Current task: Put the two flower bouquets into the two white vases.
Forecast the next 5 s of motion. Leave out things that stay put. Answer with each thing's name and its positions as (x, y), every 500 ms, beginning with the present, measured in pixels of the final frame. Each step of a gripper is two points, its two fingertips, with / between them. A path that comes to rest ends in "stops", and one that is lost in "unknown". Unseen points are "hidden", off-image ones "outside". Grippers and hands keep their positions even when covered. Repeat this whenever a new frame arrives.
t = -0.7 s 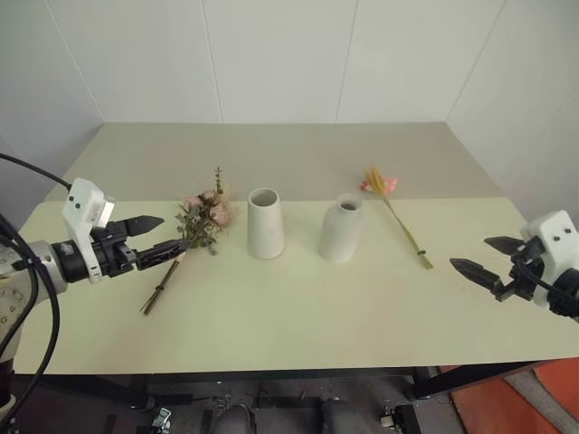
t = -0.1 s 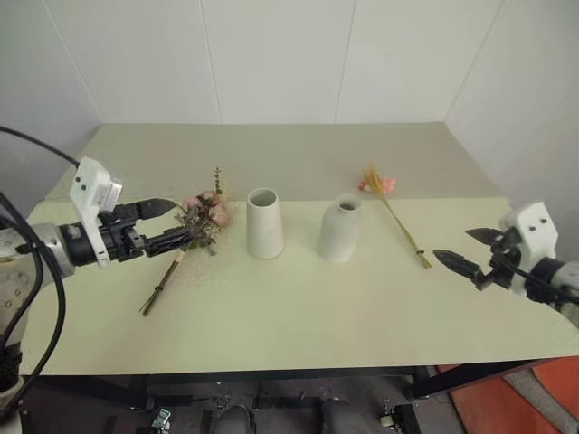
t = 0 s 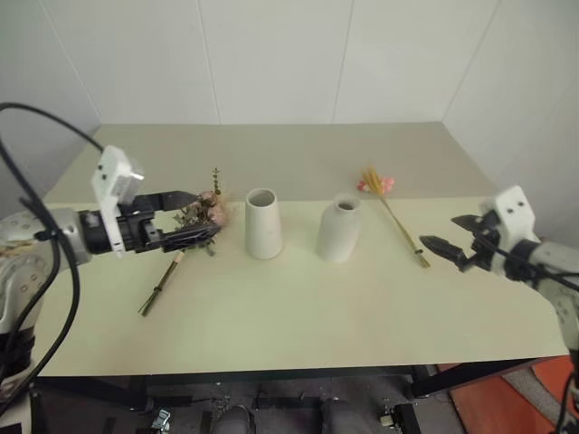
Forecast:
wheat and pink flower bouquet: (391, 207) (391, 207) (391, 207) (405, 167) (439, 67) (437, 45) (405, 62) (389, 77) (365, 106) (350, 144) (352, 152)
left gripper: (199, 197)/(222, 228) (220, 207)/(239, 240) (242, 217)/(256, 253) (254, 222)/(266, 260) (253, 219)/(265, 257) (245, 221)/(259, 256) (238, 222)/(253, 257) (234, 218)/(250, 253) (236, 213)/(252, 248) (221, 221)/(242, 250) (190, 246)/(205, 260)
right gripper: (451, 219)/(419, 238) (429, 212)/(409, 235) (407, 205)/(399, 232) (404, 174)/(401, 196) (427, 107)/(421, 112) (415, 97)/(409, 99) (382, 122)/(377, 125) (366, 145)/(361, 147) (358, 167)/(348, 169) (375, 208)/(345, 224) (373, 224)/(349, 256)

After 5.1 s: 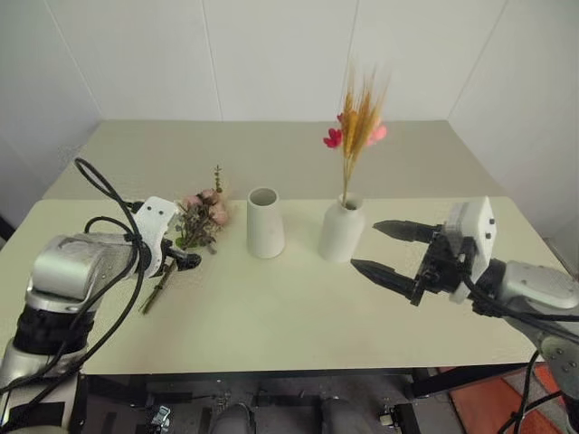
wheat and pink flower bouquet: (353, 152) (356, 152) (366, 153) (367, 154) (365, 153) (365, 153) (364, 153) (360, 153) (356, 152) (357, 152) (361, 153)
pink rose bouquet: (193, 233) (195, 232) (190, 168) (177, 20) (243, 37) (272, 60) (268, 82) (254, 108) (238, 139) (243, 142) (248, 141)
left gripper: (184, 252)/(196, 262) (185, 253)/(193, 259) (184, 197)/(190, 199) (194, 41)/(201, 40) (253, 73)/(260, 73) (278, 104)/(285, 106) (269, 129)/(281, 134) (246, 154)/(263, 167) (220, 183)/(238, 205) (178, 208)/(196, 234) (147, 213)/(167, 243)
right gripper: (372, 225)/(350, 261) (369, 228)/(346, 263) (379, 235)/(353, 267) (397, 242)/(365, 269) (406, 240)/(371, 265) (405, 239)/(369, 263) (404, 238)/(368, 262) (406, 239)/(371, 262) (409, 242)/(375, 263) (442, 242)/(408, 266) (484, 239)/(452, 270)

